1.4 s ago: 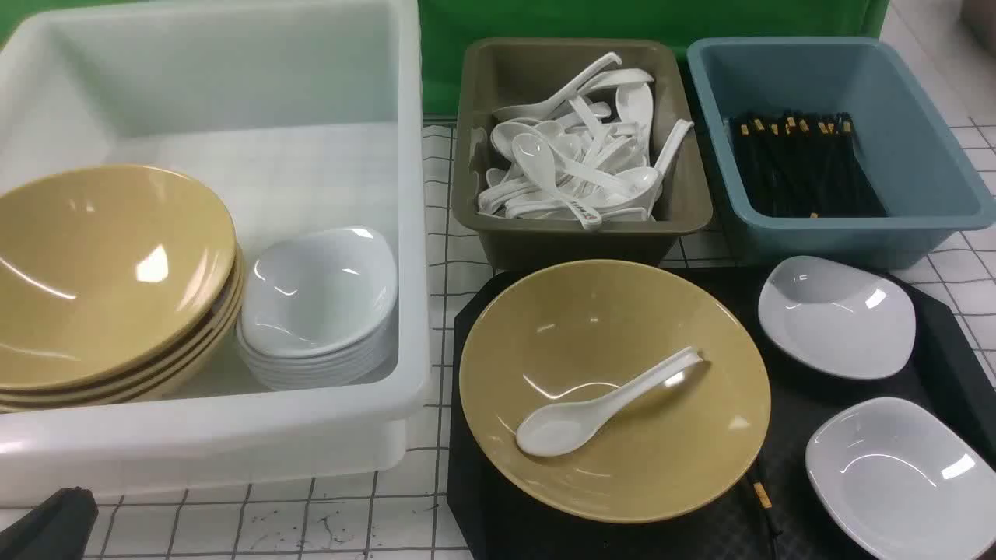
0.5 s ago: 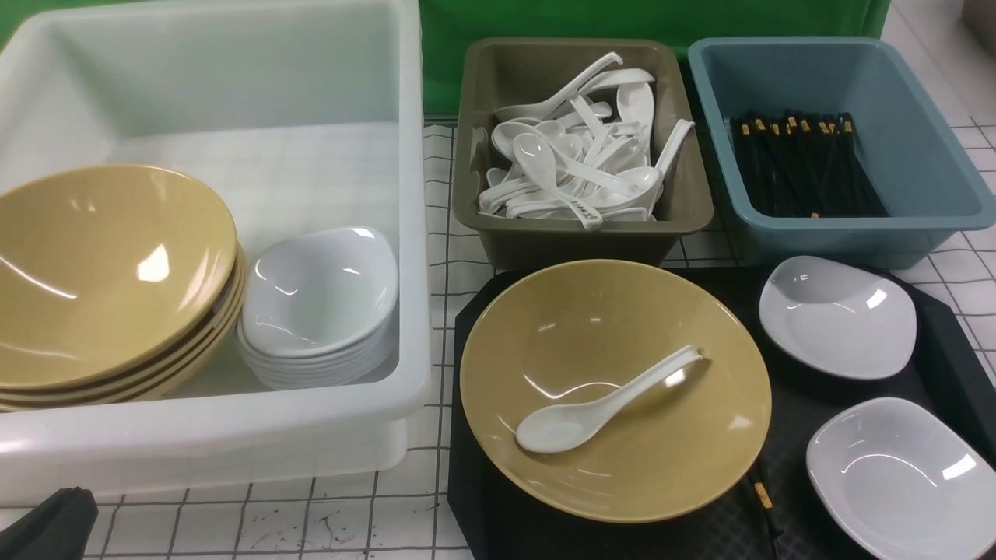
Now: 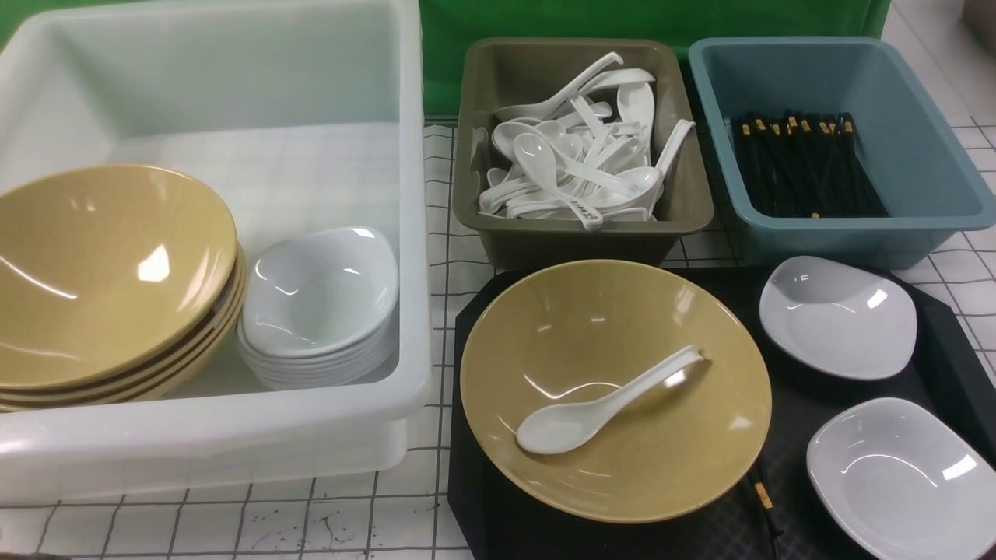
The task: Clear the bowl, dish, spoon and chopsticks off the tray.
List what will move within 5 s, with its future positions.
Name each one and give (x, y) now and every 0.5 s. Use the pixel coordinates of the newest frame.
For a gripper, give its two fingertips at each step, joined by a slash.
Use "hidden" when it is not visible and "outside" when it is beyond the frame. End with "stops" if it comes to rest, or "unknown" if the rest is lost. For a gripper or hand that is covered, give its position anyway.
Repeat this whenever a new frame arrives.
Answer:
white spoon: (601, 404) (601, 404) (601, 404) (601, 404) (601, 382) (600, 339) (600, 263) (599, 188) (599, 143) stops
large tan bowl: (615, 390) (615, 390) (615, 390) (615, 390) (618, 383) (619, 378) (619, 378) (619, 378) (645, 374) (698, 383) (717, 404)
black chopstick with gold band: (735, 426) (735, 426) (735, 426) (735, 426) (735, 426) (735, 426) (735, 426) (735, 426) (739, 426) (776, 424) hidden
black chopstick with gold band: (758, 451) (758, 451) (758, 451) (758, 451) (758, 451) (758, 451) (758, 451) (758, 451) (761, 451) (782, 449) hidden
robot's left gripper: outside outside (143, 121)/(144, 121) (619, 301)/(625, 306) (632, 357)/(654, 397) (681, 238)/(685, 243) (584, 70)/(620, 95) (533, 211)/(587, 249) (561, 300)/(583, 315) (602, 303)/(620, 313) (593, 349)/(604, 356)
robot's right gripper: outside outside outside (991, 501)/(994, 498) (966, 498)/(971, 495) (970, 487)/(976, 484) (970, 486)/(976, 483) (951, 495)/(957, 491) (943, 502)/(949, 498) stops

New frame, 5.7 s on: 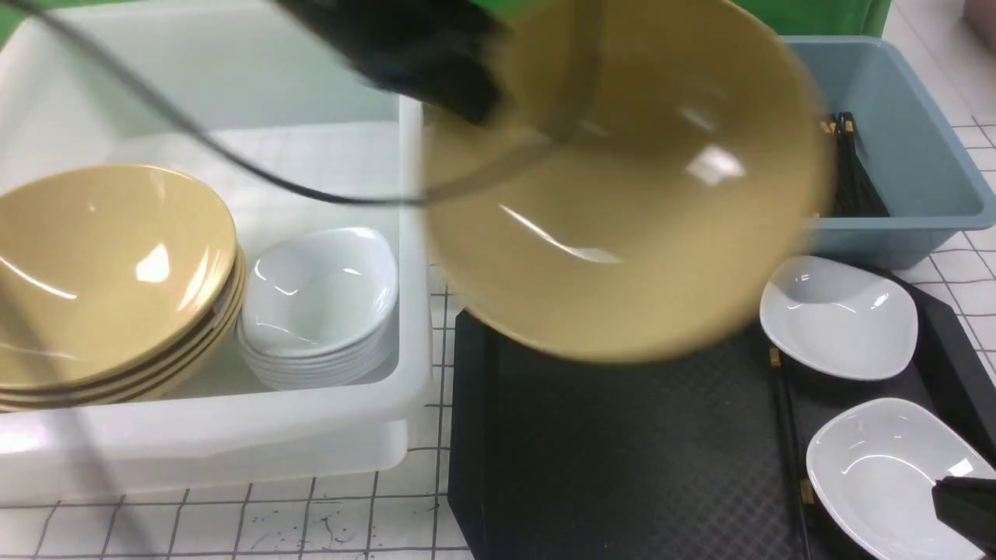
large tan bowl: (626, 168) (275, 228) (68, 264) (76, 264) stops
small white dish: (906, 482) (906, 482) (906, 482) (906, 482) (913, 481) (890, 484) (884, 484) (844, 464) (600, 317) (328, 244) (322, 288)
black chopstick with gold band: (791, 423) (791, 423) (791, 423) (791, 423) (791, 423) (791, 423) (791, 423) (767, 416) stops
black chopstick with gold band: (791, 448) (791, 448) (791, 448) (791, 448) (791, 448) (791, 448) (791, 448) (753, 444) (744, 443) stops
robot's left gripper: (482, 109)/(484, 109) outside outside (123, 117)/(158, 116) outside outside (2, 426)/(3, 426) (15, 430)/(16, 430) (20, 419)/(21, 419) (22, 418)/(22, 418) (10, 430)/(10, 430)
robot's right gripper: (943, 500)/(949, 496) (944, 489)/(950, 485) (956, 459)/(990, 447) (937, 448)/outside (899, 466)/(958, 441) (830, 470)/(881, 451) (878, 454)/(929, 431) (892, 454)/(909, 447) (643, 266)/(651, 260) (389, 222)/(410, 215) (579, 177)/(626, 151)

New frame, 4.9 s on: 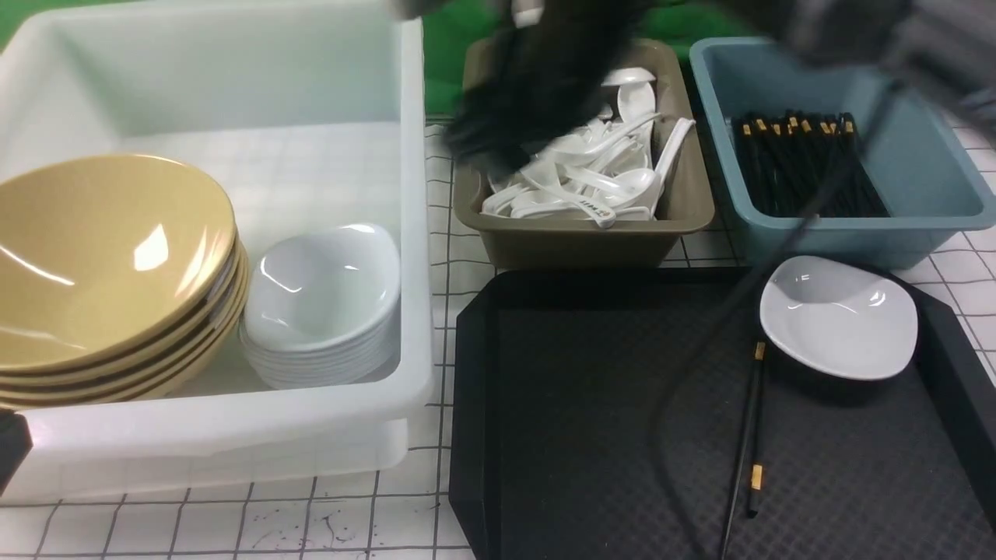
small white dish: (839, 317) (836, 317) (822, 318) (747, 312) (465, 231) (327, 245) (321, 283) stops
black chopstick with gold band: (761, 411) (761, 411) (758, 412) (745, 417) (745, 417) (745, 417) (745, 417) (747, 417) (753, 417) (812, 207) (844, 63)
black chopstick with gold band: (744, 443) (744, 443) (741, 442) (730, 439) (730, 439) (730, 439) (730, 439) (725, 438) (700, 432) (661, 439) (630, 445)
robot's left gripper: (11, 430)/(11, 430) (12, 408)/(12, 409) (22, 409)/(22, 409) (21, 407)/(21, 407) (24, 408)/(24, 408) (23, 412)/(23, 412) (23, 415)/(24, 415) (23, 405)/(24, 405) stops
robot's right gripper: (507, 172)/(554, 144) (894, 332)/(952, 339) (852, 333)/(897, 354) (854, 308)/(861, 310) (469, 123)/(478, 122) (370, 212)/(392, 206) (619, 169)/(667, 145) (726, 437)/(773, 426) (752, 440)/(769, 434) (802, 395)/(811, 390) (831, 64)/(841, 63)

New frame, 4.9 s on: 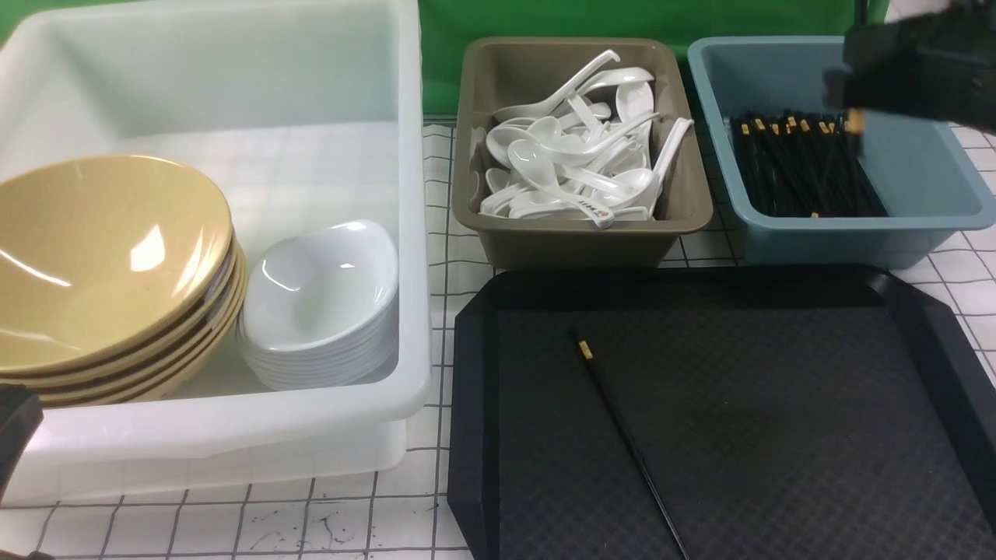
black chopstick with gold band: (859, 39) (783, 162) stops
black chopstick with gold band: (630, 445) (630, 445) (630, 445) (619, 436) (669, 109) (704, 128) (739, 148) (767, 163) stops
robot's right gripper: (849, 50)/(860, 48) (796, 186)/(827, 178) (638, 395)/(664, 378) (585, 409)/(597, 401) (642, 122)/(650, 116) (779, 54)/(789, 53) (868, 101)/(896, 98) (904, 328)/(909, 326) (932, 496)/(937, 493) outside outside

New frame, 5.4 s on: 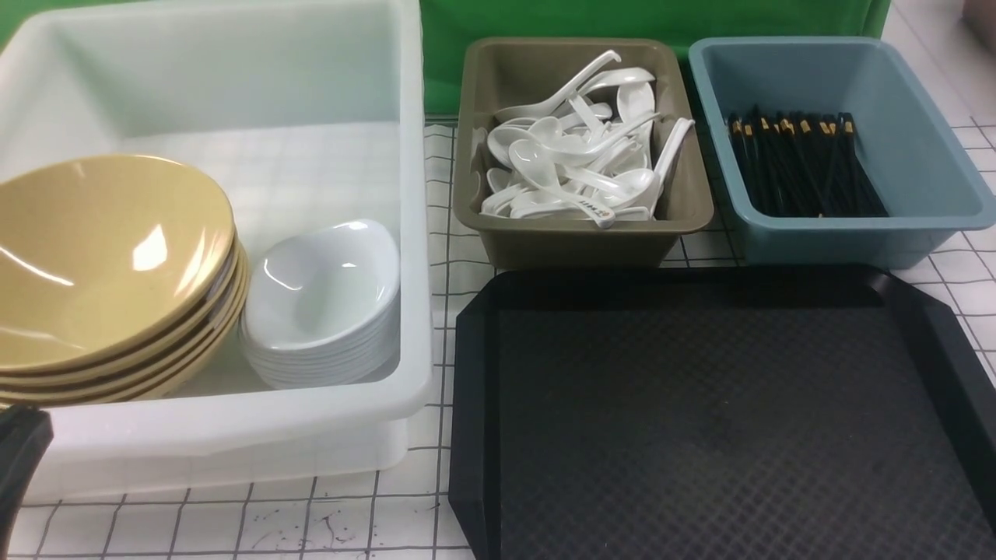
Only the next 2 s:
robot's left gripper: (35, 419)/(35, 419) (22, 497)/(22, 497) (62, 511)/(62, 510) stops

